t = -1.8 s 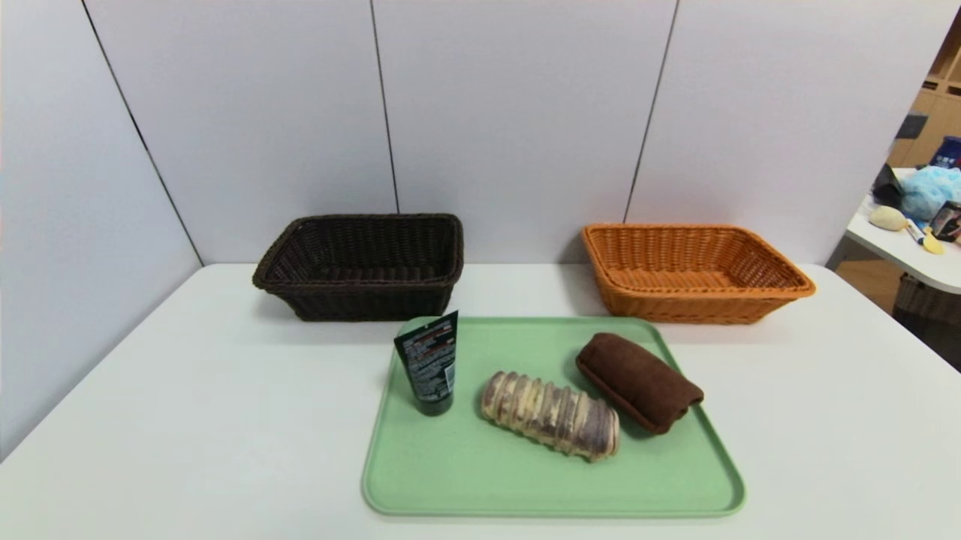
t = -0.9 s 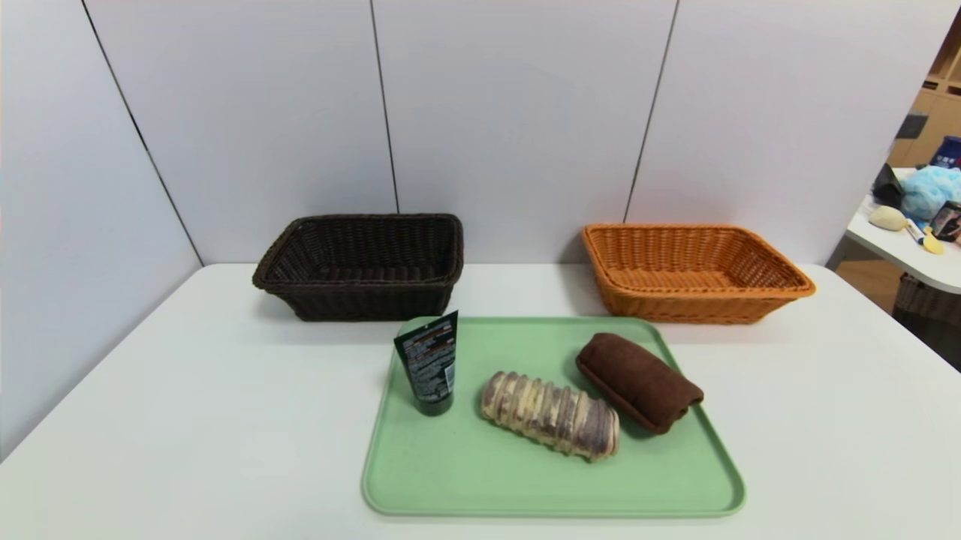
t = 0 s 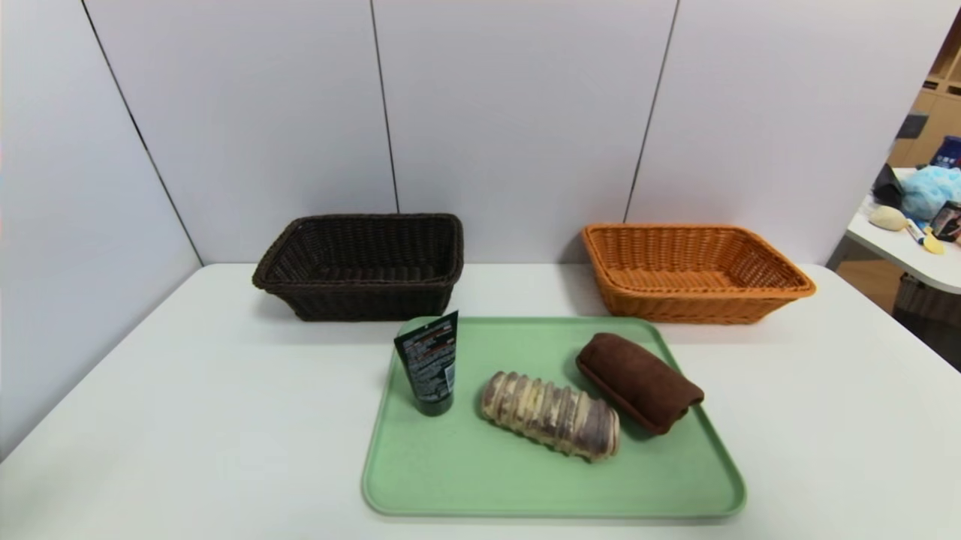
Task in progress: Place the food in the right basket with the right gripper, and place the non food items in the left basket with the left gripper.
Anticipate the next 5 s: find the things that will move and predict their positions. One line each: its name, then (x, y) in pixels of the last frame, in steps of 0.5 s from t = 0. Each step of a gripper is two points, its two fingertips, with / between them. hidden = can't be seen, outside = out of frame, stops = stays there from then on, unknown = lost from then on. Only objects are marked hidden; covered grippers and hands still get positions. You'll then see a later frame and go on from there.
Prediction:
robot's left gripper: outside (4, 238)/(114, 242) (133, 261)/(230, 271) (120, 263)/(220, 273) (106, 267)/(208, 277) (139, 272)/(237, 278) (157, 279)/(252, 285) (161, 280)/(256, 286) stops
robot's right gripper: outside (950, 72)/outside (834, 231)/(918, 210) (694, 360)/(760, 327) (623, 388)/(683, 355) (590, 391)/(646, 360) (592, 397)/(647, 365) (608, 401)/(665, 367) (605, 399)/(663, 367) (612, 397)/(649, 377) (625, 391)/(641, 382)

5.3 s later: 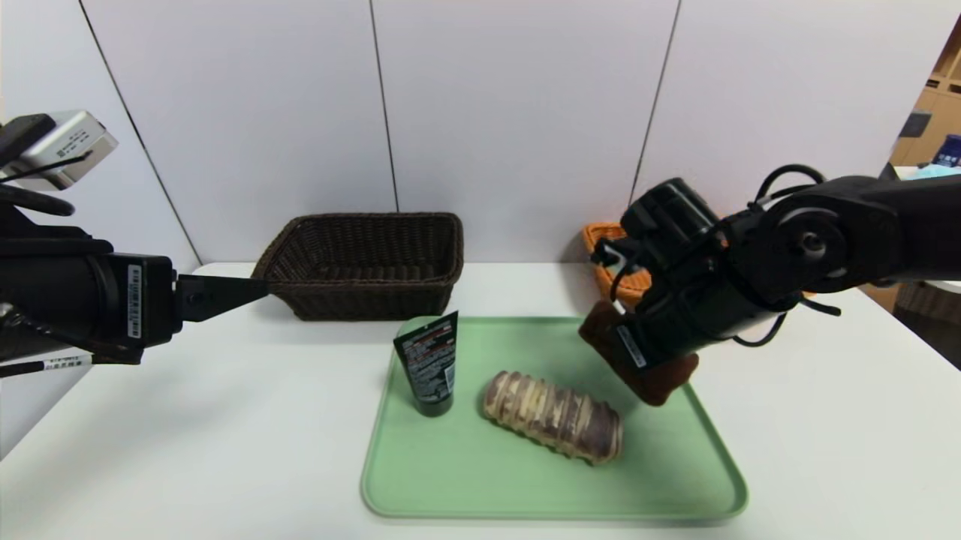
rolled brown towel: (638, 353) (562, 193) (475, 183) (438, 214) (414, 199) (416, 212) (415, 244) (401, 267) stops
robot's left gripper: (164, 286)/(258, 294) (162, 299)/(256, 307) (151, 332)/(245, 344) (133, 354)/(231, 366) (122, 372)/(222, 385) (118, 378)/(218, 392) (117, 381)/(217, 394) (114, 387)/(215, 401) (116, 346)/(217, 361) (180, 317)/(273, 338) (204, 312)/(294, 334)
robot's right gripper: (618, 353)/(634, 345) (540, 190)/(560, 184) (462, 189)/(480, 184) (426, 214)/(442, 209) (400, 196)/(417, 191) (391, 208)/(431, 194) (387, 214)/(439, 195) (380, 203)/(438, 183) (414, 128)/(484, 110) (548, 93)/(630, 74) (760, 279)/(850, 237)

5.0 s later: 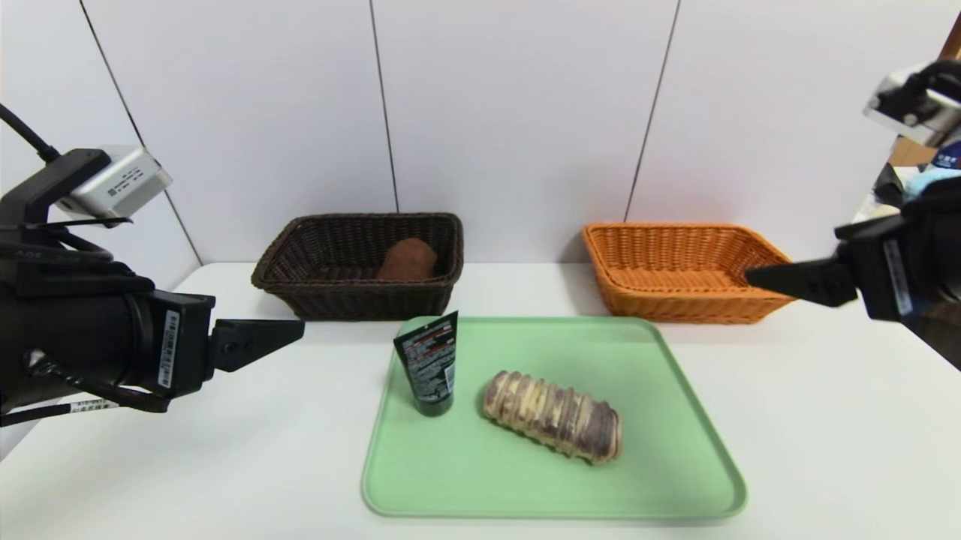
striped bread roll: (553, 417) (553, 417) (553, 417) (553, 417) (551, 416) (548, 415) (548, 415) (548, 414) (551, 414) (567, 382) (603, 297)
robot's left gripper: (204, 312)/(294, 334) (230, 310)/(318, 336) (246, 320)/(332, 346) (217, 340)/(306, 365) (144, 337)/(243, 350) (97, 361)/(202, 371) stops
robot's right gripper: (760, 279)/(850, 237) (849, 338)/(948, 296) (807, 371)/(889, 316) (664, 402)/(726, 337) (562, 431)/(612, 370) (523, 431)/(571, 377) (518, 436)/(566, 381) (525, 430)/(560, 389) (543, 408)/(547, 403) (559, 375)/(564, 370) (571, 329)/(576, 325)

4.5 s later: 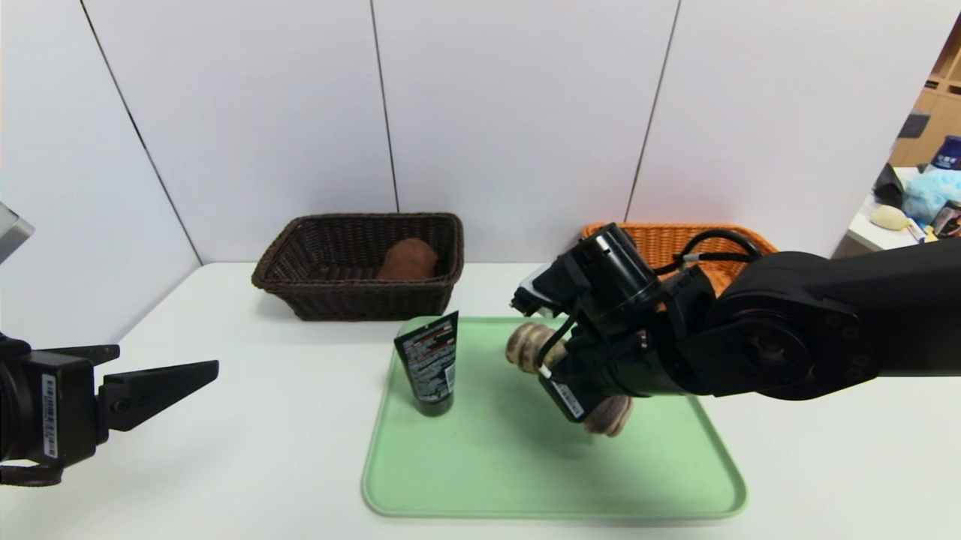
striped bread roll: (568, 380) (606, 291) (644, 203) (667, 177) (678, 194) (682, 232) (683, 268) stops
robot's left gripper: (101, 365)/(205, 376) (102, 366)/(205, 378) (104, 369)/(206, 381) (105, 373)/(208, 386) (106, 375)/(209, 388) (107, 375)/(209, 388) (106, 374)/(209, 387) (108, 373)/(210, 386) (147, 357)/(243, 377) (251, 345)/(335, 368) (334, 382)/(412, 406)
robot's right gripper: (559, 372)/(563, 367) (573, 323)/(578, 319) (629, 195)/(635, 193) (669, 170)/(675, 169) (671, 193)/(679, 192) (652, 199)/(697, 196) (646, 205)/(707, 199) (654, 203)/(724, 194) (684, 212)/(766, 196) (758, 171)/(868, 155) (867, 136)/outside

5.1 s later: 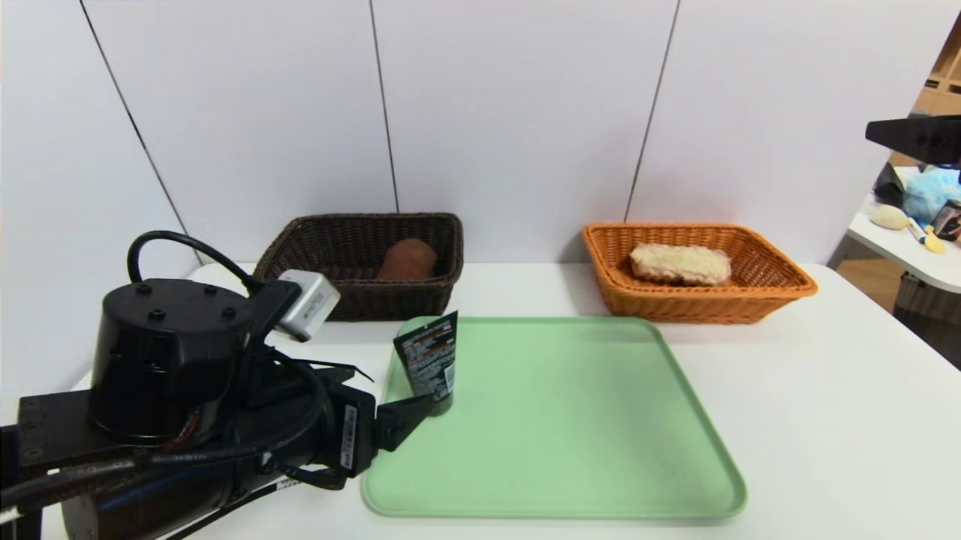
black cosmetic tube: (429, 361) (429, 361) (429, 361) (429, 361) (429, 361) (429, 361) (429, 361) (430, 361) (432, 361) (433, 364) (422, 333)
robot's left gripper: (347, 380)/(425, 404) (376, 379)/(451, 396) (388, 376)/(461, 391) (399, 364)/(471, 376) (404, 362)/(475, 372) (407, 359)/(477, 370) (408, 358)/(478, 370) (413, 349)/(483, 360) (422, 357)/(466, 364) (439, 362)/(452, 365) (439, 368)/(453, 371)
robot's right gripper: (882, 132)/outside (907, 123)/outside (920, 124)/outside (941, 127)/outside (904, 194)/outside (880, 235)/outside (882, 267)/outside (901, 261)/outside (904, 258)/outside (906, 257)/outside (903, 265)/outside

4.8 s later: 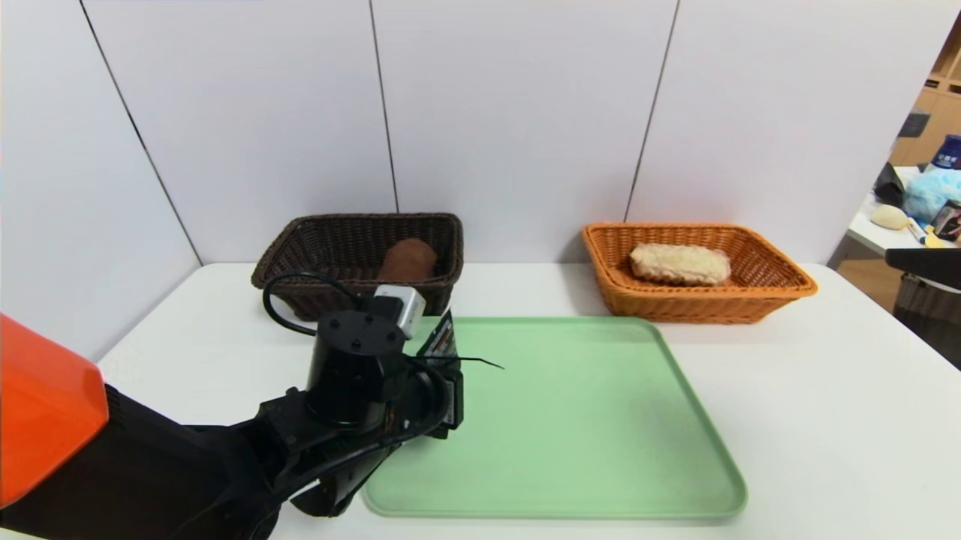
black cosmetic tube: (434, 366) (404, 282) (373, 199) (351, 189) (330, 190) (344, 227) (373, 268) stops
robot's left gripper: (441, 366)/(454, 369) (438, 330)/(452, 332) (386, 209)/(401, 206) (304, 145)/(317, 140) (312, 178)/(324, 175) (318, 202)/(341, 196) (300, 197)/(347, 185) (237, 162)/(306, 142) (47, 130)/(145, 90) outside outside
robot's right gripper: (905, 260)/outside (899, 273)/outside (899, 285)/outside (902, 287)/outside (902, 285)/outside (901, 287)/outside (898, 287)/outside (904, 281)/outside (943, 316)/outside outside outside

